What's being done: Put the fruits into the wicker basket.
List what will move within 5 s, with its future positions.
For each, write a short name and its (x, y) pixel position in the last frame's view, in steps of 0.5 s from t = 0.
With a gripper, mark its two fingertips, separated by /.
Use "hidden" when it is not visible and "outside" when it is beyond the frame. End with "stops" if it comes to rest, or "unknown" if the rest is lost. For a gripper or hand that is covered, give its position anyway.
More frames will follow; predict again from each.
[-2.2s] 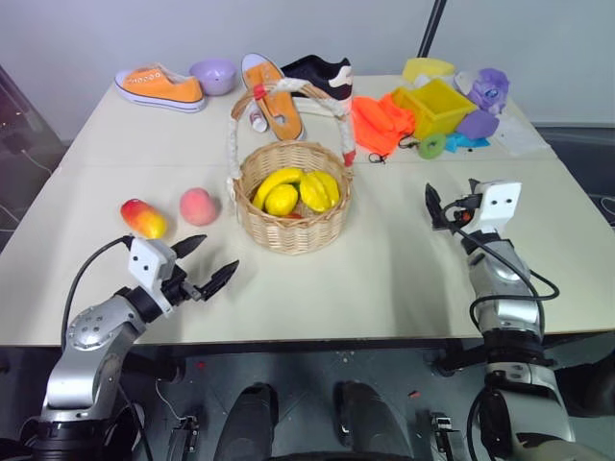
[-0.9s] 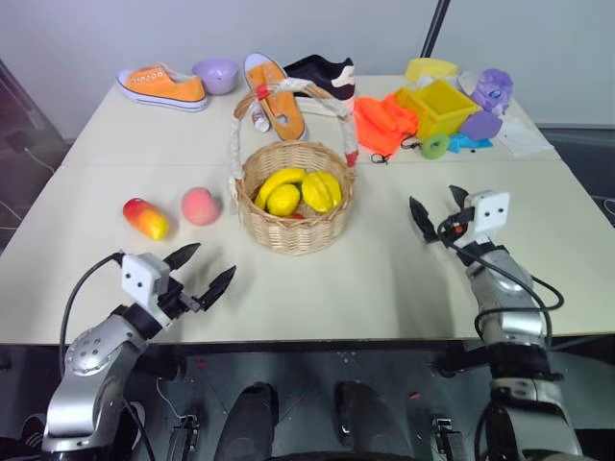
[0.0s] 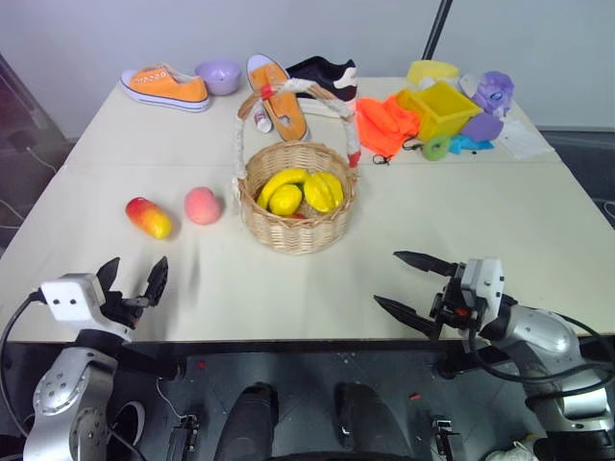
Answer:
red and yellow mango: (146, 219) (146, 219) (146, 219) (139, 214) (127, 206) (115, 198) (194, 182) (277, 176) (293, 198) stops
left gripper: (119, 256)/(165, 255) (124, 237)/(165, 233) (128, 220)/(164, 213) (124, 216)/(156, 208) (113, 211)/(144, 204) (101, 206)/(132, 199) (173, 182)/(209, 186) (252, 164)/(287, 175) (239, 169)/(275, 183) (176, 191)/(216, 197) (149, 202)/(191, 203)
right gripper: (373, 296)/(393, 254) (362, 296)/(380, 251) (349, 290)/(367, 245) (347, 287)/(365, 241) (348, 283)/(367, 239) (349, 279)/(369, 236) (360, 242)/(388, 206) (366, 225)/(399, 192) (361, 232)/(393, 198) (351, 250)/(376, 211) (344, 261)/(366, 219)

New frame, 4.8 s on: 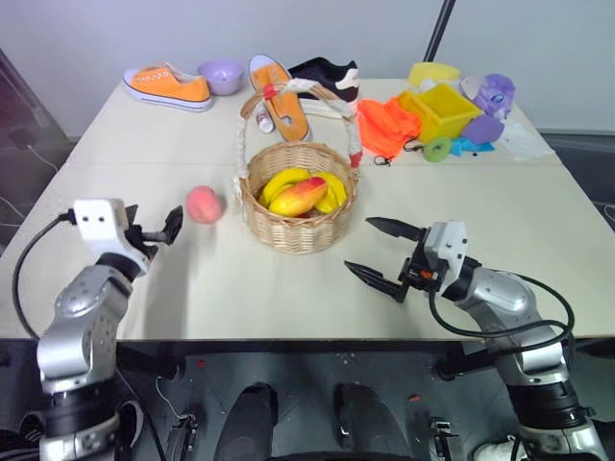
pink peach: (200, 206) (200, 206) (199, 203) (196, 188) (204, 181) (252, 169) (284, 165) (289, 167) (293, 168) (293, 168) (307, 167)
left gripper: (137, 205)/(181, 206) (167, 199)/(208, 198) (185, 195)/(222, 194) (180, 189)/(215, 187) (186, 171)/(228, 177) (237, 149)/(278, 158) (261, 146)/(301, 158) (209, 183)/(247, 201) (169, 213)/(207, 235) (184, 213)/(222, 239) (194, 208)/(231, 234)
right gripper: (344, 261)/(365, 219) (343, 260)/(366, 220) (342, 258)/(367, 219) (344, 256)/(369, 217) (351, 250)/(378, 212) (352, 245)/(380, 208) (351, 236)/(382, 200) (350, 206)/(386, 174) (344, 170)/(384, 143) (334, 158)/(358, 142) (352, 155)/(366, 153)

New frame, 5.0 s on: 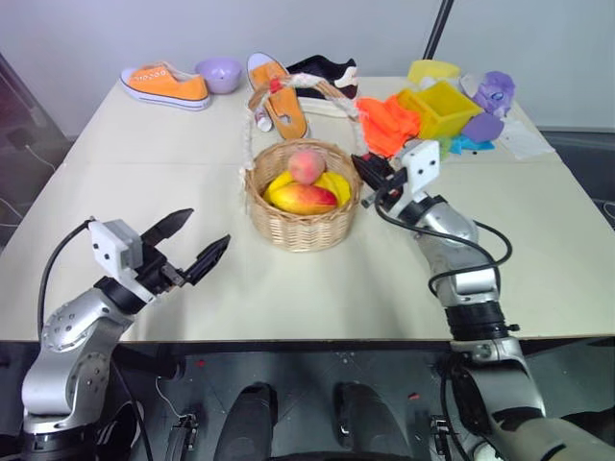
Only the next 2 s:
red and yellow mango: (304, 199) (429, 181) (535, 195) (520, 208) (515, 209)
pink peach: (307, 167) (446, 155) (574, 178) (554, 195) (549, 194)
wicker basket: (303, 183) (441, 168) (547, 187) (527, 204) (524, 202)
left gripper: (194, 208)/(231, 234) (241, 206)/(269, 239) (318, 205)/(333, 245) (315, 212)/(331, 252) (291, 212)/(309, 248)
right gripper: (352, 155)/(366, 153) (505, 151)/(524, 152) outside (591, 195)/(610, 198) (560, 213)/(613, 208)

